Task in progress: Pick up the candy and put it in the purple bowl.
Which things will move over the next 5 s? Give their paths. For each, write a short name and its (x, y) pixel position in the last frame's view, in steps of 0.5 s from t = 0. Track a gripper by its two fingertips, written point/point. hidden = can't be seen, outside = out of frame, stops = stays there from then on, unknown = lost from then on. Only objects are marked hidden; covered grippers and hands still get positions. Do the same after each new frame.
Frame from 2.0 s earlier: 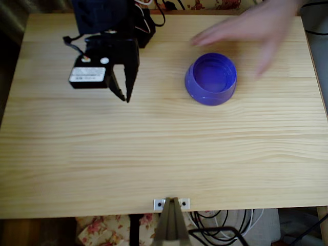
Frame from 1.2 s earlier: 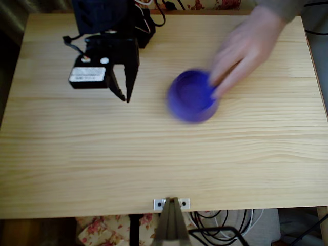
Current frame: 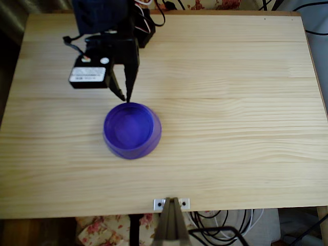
gripper: (127, 103)/(127, 103) (127, 103)/(127, 103) (127, 103)/(127, 103) (127, 103)/(127, 103) (127, 103)/(127, 103) (127, 97)/(127, 97) (237, 42)/(237, 42) (255, 13)/(255, 15) (263, 29)/(262, 37) (266, 42)/(265, 56) (264, 49)/(262, 60)

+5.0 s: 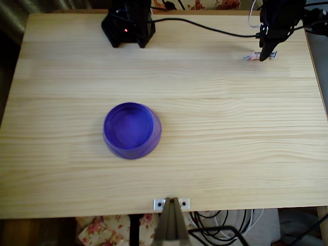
wrapped candy: (260, 56) (259, 52) (248, 64) (235, 79) (207, 101) (123, 128) (121, 130) (130, 128) stops
gripper: (264, 49)/(262, 60) (266, 49)/(265, 55) (265, 51)/(264, 56) (260, 60)/(258, 65) (204, 103)/(198, 106) (130, 131)/(123, 131) (127, 131)/(120, 131) (128, 125)/(119, 124) (83, 95)/(83, 95) (104, 84)/(104, 84) (120, 86)/(120, 86)

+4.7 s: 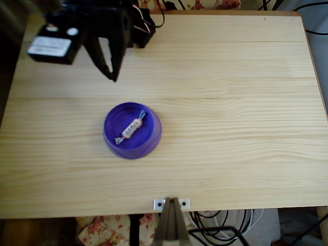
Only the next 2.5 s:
gripper: (115, 82)/(115, 82) (124, 89)/(124, 89) stops

